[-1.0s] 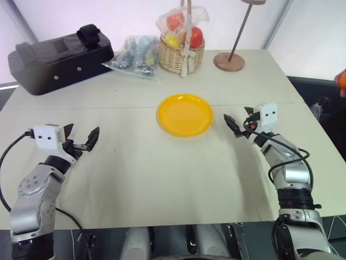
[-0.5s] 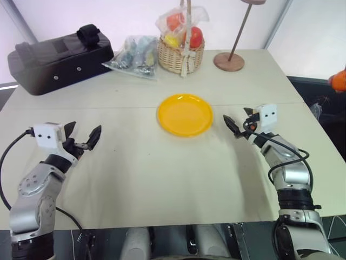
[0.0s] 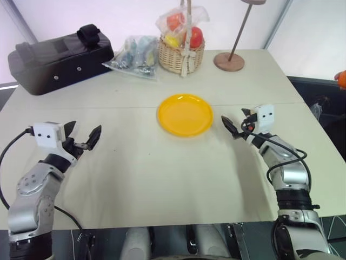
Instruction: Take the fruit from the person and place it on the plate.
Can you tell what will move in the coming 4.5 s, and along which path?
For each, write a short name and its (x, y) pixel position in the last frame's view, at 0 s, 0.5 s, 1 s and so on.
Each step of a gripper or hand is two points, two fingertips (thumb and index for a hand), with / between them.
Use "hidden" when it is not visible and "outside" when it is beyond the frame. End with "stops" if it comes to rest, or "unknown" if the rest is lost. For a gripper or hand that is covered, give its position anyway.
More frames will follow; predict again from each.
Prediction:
orange fruit: (345, 80) (335, 77) (253, 63) (223, 76) (223, 78) (228, 82) (234, 83) (190, 106) (191, 112) (191, 116)
left gripper: (76, 121)/(101, 125) (76, 119)/(101, 123) (76, 118)/(101, 122) (102, 112)/(120, 125) (116, 113)/(129, 130) (119, 121)/(132, 139) (116, 125)/(130, 141) (107, 136)/(122, 151) (102, 127)/(120, 140) (91, 112)/(113, 121)
right gripper: (221, 116)/(241, 109) (221, 116)/(241, 109) (221, 116)/(241, 110) (221, 116)/(241, 109) (222, 100)/(244, 91) (217, 87)/(240, 80) (216, 83)/(240, 77) (176, 107)/(194, 99) (184, 93)/(203, 83) (198, 86)/(217, 76)
human hand: (345, 72)/(335, 77) (334, 68)/(321, 77) (252, 50)/(232, 65) (221, 63)/(203, 79) (221, 65)/(203, 79) (230, 70)/(205, 84) (234, 69)/(209, 87) (283, 94)/(279, 93) stops

